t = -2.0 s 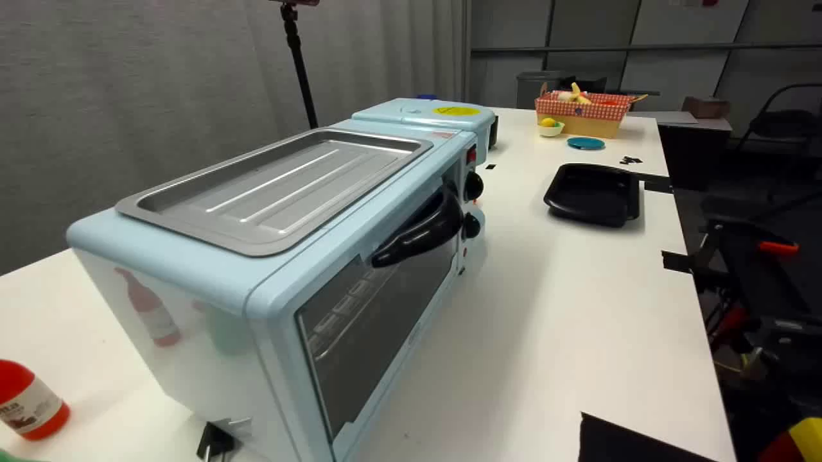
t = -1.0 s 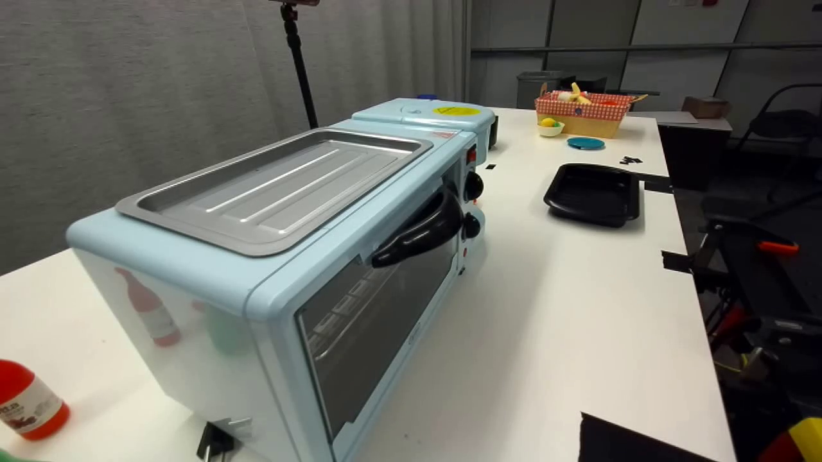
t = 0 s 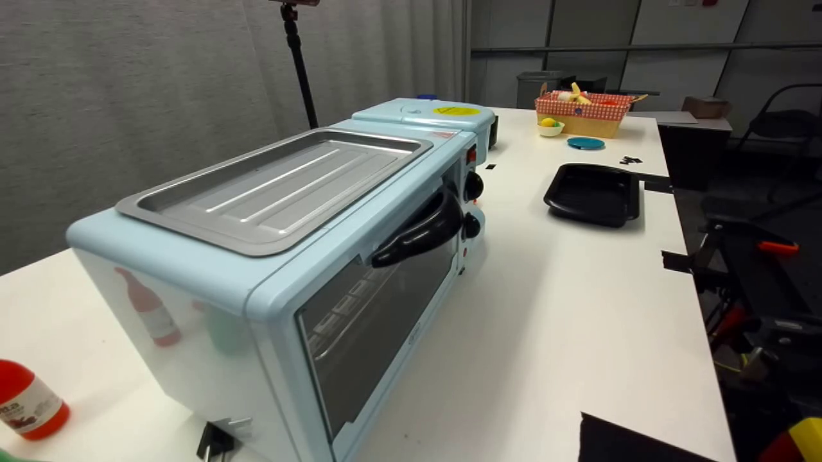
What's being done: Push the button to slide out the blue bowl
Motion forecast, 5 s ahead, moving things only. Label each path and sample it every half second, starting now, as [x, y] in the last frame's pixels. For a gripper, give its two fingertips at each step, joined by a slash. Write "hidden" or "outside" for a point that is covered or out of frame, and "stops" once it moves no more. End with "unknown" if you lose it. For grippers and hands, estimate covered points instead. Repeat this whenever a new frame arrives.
gripper: outside outside outside [477, 1]/outside [464, 8]/[440, 4] [465, 10]/[441, 6] [464, 19]/[443, 21] [444, 39]/[432, 41] [421, 59]/[421, 59] [419, 77]/[419, 77] [421, 88]/[421, 88]

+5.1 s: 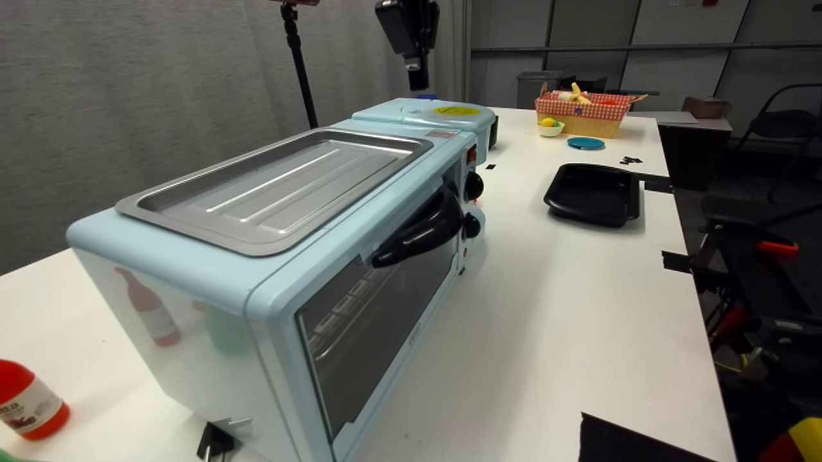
light blue bowl: [466, 135] [466, 135] [466, 135] [471, 135] [492, 133] stops
gripper: [421, 90]/[421, 90] [414, 97]/[413, 97] [414, 108]/[414, 109] [414, 109]/[414, 109] [414, 112]/[413, 112] [414, 112]/[414, 112] [438, 117]/[438, 118] [492, 100]/[492, 100] [519, 19]/[519, 21] outside outside

